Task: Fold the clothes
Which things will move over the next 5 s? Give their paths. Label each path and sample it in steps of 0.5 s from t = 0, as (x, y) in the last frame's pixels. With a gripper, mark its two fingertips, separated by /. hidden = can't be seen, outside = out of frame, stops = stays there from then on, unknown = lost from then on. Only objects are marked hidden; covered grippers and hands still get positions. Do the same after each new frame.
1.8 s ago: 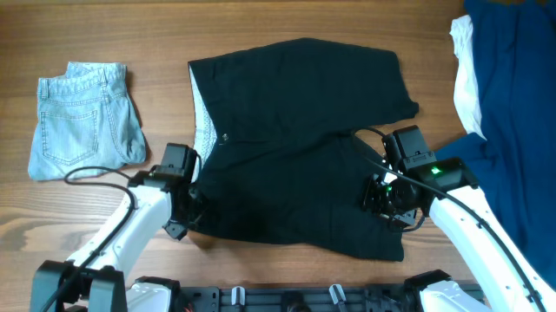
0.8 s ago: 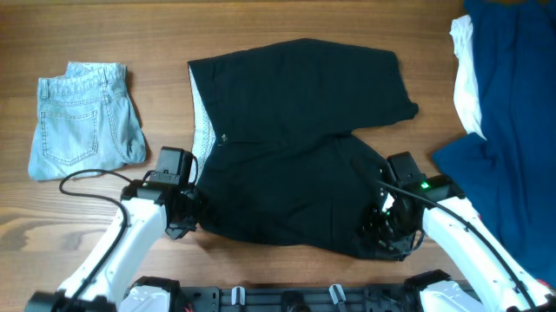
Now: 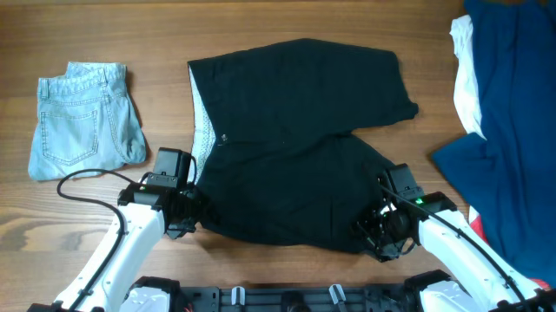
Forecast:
black shorts: (295, 146) (295, 144) (292, 137) (286, 149) (272, 154) stops
robot's left gripper: (197, 215)/(199, 214) (198, 217)/(198, 216) (190, 208)/(190, 208) (183, 211)/(183, 211) (166, 189)/(166, 188) (171, 185)/(171, 184) stops
robot's right gripper: (348, 231)/(363, 248) (363, 236)/(364, 237) (376, 215)/(376, 215) (408, 218)/(408, 218) (403, 141)/(403, 141) (377, 191)/(388, 195) (365, 237)/(375, 243) (354, 238)/(369, 250) (352, 236)/(362, 244) (357, 238)/(357, 238) (362, 233)/(363, 234)

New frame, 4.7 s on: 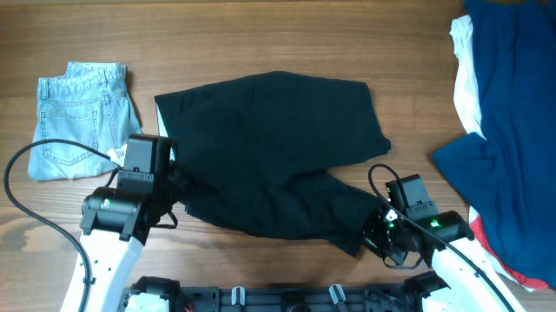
black shorts: (273, 157) (273, 156) (273, 154) (279, 137) (278, 128) (277, 120) (272, 116) (271, 116) (271, 116) (270, 116) (282, 145)
robot's left gripper: (171, 184)/(171, 183) (171, 184)/(171, 183) (171, 184)/(171, 184) (163, 147)/(163, 147) (155, 122)/(155, 122) (160, 102)/(161, 101) (146, 111)/(174, 83) (152, 146)/(184, 122) (154, 156)/(185, 133) (173, 163)/(176, 161) (183, 202)/(183, 202)
robot's right gripper: (360, 239)/(360, 239) (363, 235)/(365, 236) (368, 217)/(368, 217) (396, 140)/(396, 140) (385, 100)/(386, 100) (378, 79)/(378, 79) (359, 71)/(384, 78) (358, 107)/(388, 117) (355, 133)/(381, 141) (368, 143)/(368, 143) (387, 173)/(387, 174)

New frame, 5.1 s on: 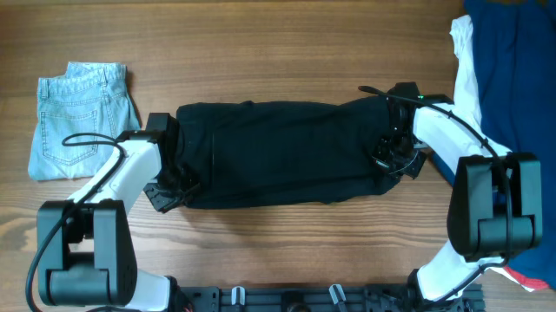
black shorts: (285, 153) (293, 151) (297, 150) (297, 150) (281, 149) (260, 142) (256, 135) (256, 133) (264, 137) (273, 140) (284, 142)
robot's left gripper: (185, 204)/(185, 204) (154, 174)/(189, 150) (183, 168)/(214, 147) (207, 162)/(211, 160) (180, 154)/(181, 154) (178, 135)/(178, 135) (182, 112)/(183, 112) (184, 108)/(184, 108) (186, 106)/(186, 106) (226, 111)/(226, 110) (274, 119)/(275, 119)
robot's right gripper: (388, 176)/(389, 176) (405, 175)/(408, 176) (405, 173)/(408, 175) (404, 172)/(408, 174) (407, 154)/(416, 158) (347, 116)/(349, 116) (286, 139)/(288, 139) (245, 168)/(246, 168) (270, 156)/(273, 156) (344, 151)/(348, 151) (348, 161)/(351, 162)

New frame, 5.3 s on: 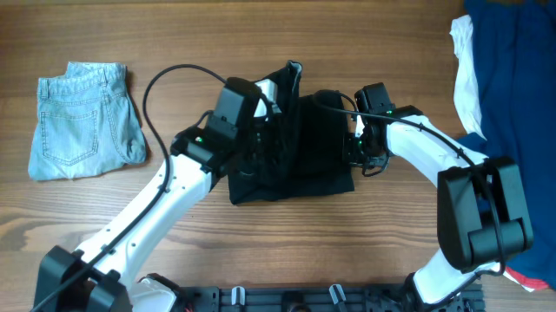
black shorts: (292, 143) (297, 141) (296, 143) (294, 145) (292, 145) (292, 146) (299, 151) (321, 151) (327, 152) (328, 153) (331, 158)
robot's left gripper: (294, 132)/(295, 132) (318, 133)/(319, 133) (324, 140)/(334, 138) (302, 138)/(312, 136) (239, 109)/(252, 104) (237, 144)/(252, 138) (239, 175)/(240, 175) (256, 199)/(256, 198) (246, 99)/(274, 97) (265, 143)/(265, 143) (258, 186)/(258, 186)
robot's right gripper: (347, 161)/(351, 162) (347, 161)/(351, 162) (346, 161)/(351, 162) (348, 166)/(355, 167) (355, 128)/(364, 129) (313, 167)/(320, 167) (320, 177)/(328, 177) (360, 144)/(370, 147) (363, 144)/(374, 146) (362, 143)/(375, 145) (358, 140)/(373, 141)

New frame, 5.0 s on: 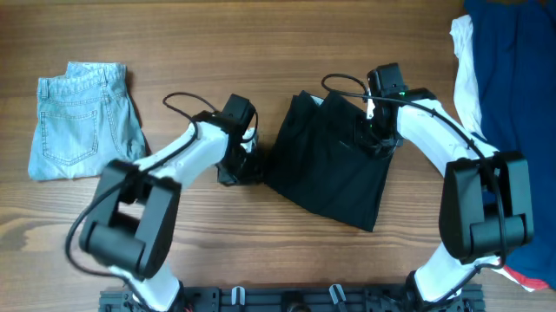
black shorts: (331, 159) (329, 159) (329, 159) (329, 159) (329, 159) (330, 160) (280, 148) (216, 133) (155, 118) (116, 105) (101, 105)
robot's left gripper: (258, 183)/(258, 183) (260, 110)/(291, 109) (272, 124)/(299, 123) (289, 133)/(316, 134) (295, 124)/(318, 119) (295, 137)/(320, 134) (308, 145)/(308, 145) (219, 123)/(219, 123) (124, 104)/(125, 104) (69, 76)/(70, 76) (29, 79)/(38, 77)
robot's right gripper: (358, 141)/(373, 142) (364, 112)/(395, 113) (359, 118)/(393, 118) (358, 119)/(392, 120) (358, 120)/(392, 120) (359, 122)/(392, 122) stops

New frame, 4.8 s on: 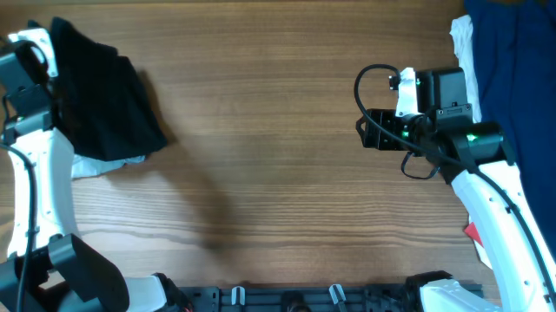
black shorts: (103, 98) (98, 114) (94, 119) (91, 120) stops
robot's left gripper: (43, 76)/(46, 75) (27, 81)/(38, 79) (41, 87)/(62, 82) (127, 97)/(167, 86) (172, 159)/(213, 151) (175, 150)/(224, 158) (155, 158)/(207, 165) (154, 170)/(206, 175) stops
robot's right gripper: (359, 125)/(392, 126) (359, 125)/(392, 126) (359, 125)/(392, 126) (346, 108)/(387, 108) (346, 130)/(387, 132) (381, 134)/(433, 130) (388, 148)/(441, 147) (380, 145)/(433, 144) (399, 145)/(453, 141) (385, 164)/(432, 154) (378, 163)/(423, 153)

